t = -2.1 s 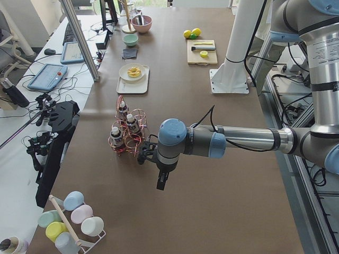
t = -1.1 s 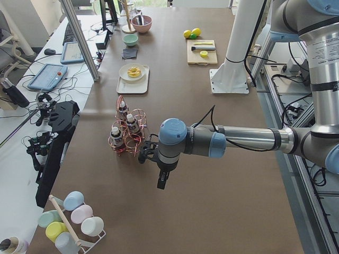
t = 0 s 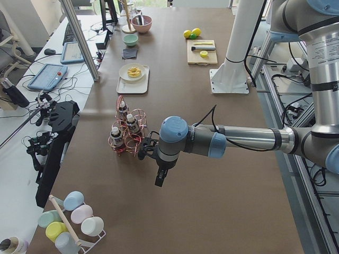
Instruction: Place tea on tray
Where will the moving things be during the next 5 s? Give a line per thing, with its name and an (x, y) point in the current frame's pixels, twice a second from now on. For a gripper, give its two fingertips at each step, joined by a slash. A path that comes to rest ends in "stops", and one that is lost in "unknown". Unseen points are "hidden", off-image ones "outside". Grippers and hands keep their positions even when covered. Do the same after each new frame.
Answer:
robot's left gripper: (160, 183)/(166, 165) (158, 182)/(165, 164) (159, 183)/(166, 165) (159, 184)/(167, 166) (159, 183)/(166, 165) (155, 169)/(161, 152) (149, 151)/(152, 135) (145, 137)/(147, 122) (140, 127)/(144, 114) (137, 127)/(142, 115) (129, 125)/(135, 113)

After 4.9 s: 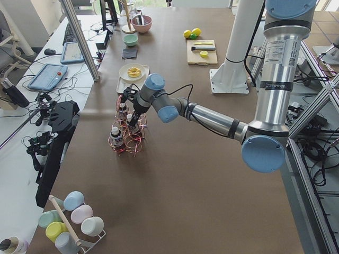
tea bottle with white cap: (133, 125) (133, 125) (133, 125) (133, 123) (133, 118) (144, 108) (156, 91) (166, 77) (170, 73) (174, 70) (175, 70)
robot's left gripper: (131, 125)/(136, 114) (127, 124)/(132, 113) (127, 121)/(129, 117) (127, 116)/(129, 112) (126, 108)/(128, 103) (136, 98)/(137, 93) (150, 79)/(151, 75) (163, 64)/(163, 60) (166, 61)/(165, 58) (170, 61)/(170, 58) (172, 62)/(172, 59)

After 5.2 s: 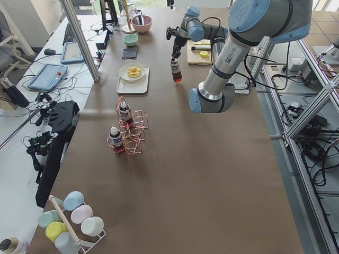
robot's left gripper: (172, 62)/(172, 59) (172, 63)/(172, 60) (173, 63)/(172, 59) (169, 61)/(169, 53) (156, 70)/(158, 61) (147, 85)/(150, 76) (143, 92)/(147, 82) (143, 96)/(147, 86) (145, 99)/(150, 89) stops
robot's right gripper: (171, 11)/(168, 8) (171, 11)/(168, 8) (170, 10)/(166, 8) (165, 9)/(162, 6) (163, 17)/(161, 15) (169, 35)/(168, 31) (176, 48)/(176, 43) (180, 57)/(180, 51) (179, 62)/(179, 55) stops

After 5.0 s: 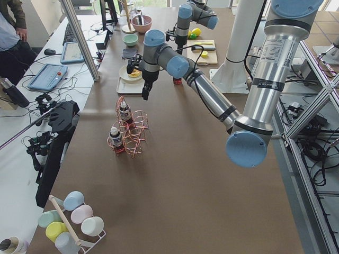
tea bottle with white cap: (177, 71) (177, 71) (170, 70) (158, 72) (143, 75) (131, 78) stops
robot's left gripper: (146, 100)/(150, 89) (145, 100)/(149, 89) (145, 100)/(150, 89) (150, 111)/(153, 99) (158, 127)/(161, 114) (159, 128)/(162, 114) (161, 129)/(163, 115) (172, 140)/(173, 124) (178, 157)/(180, 140) (180, 166)/(182, 148) (178, 168)/(180, 150)
robot's right gripper: (178, 63)/(178, 58) (177, 62)/(177, 59) (173, 60)/(173, 58) (150, 63)/(150, 60) (132, 67)/(132, 64) (130, 69)/(131, 66) (130, 66)/(131, 59) (143, 45)/(143, 40) (158, 20)/(157, 16) (168, 9)/(165, 5) (175, 6)/(172, 2)

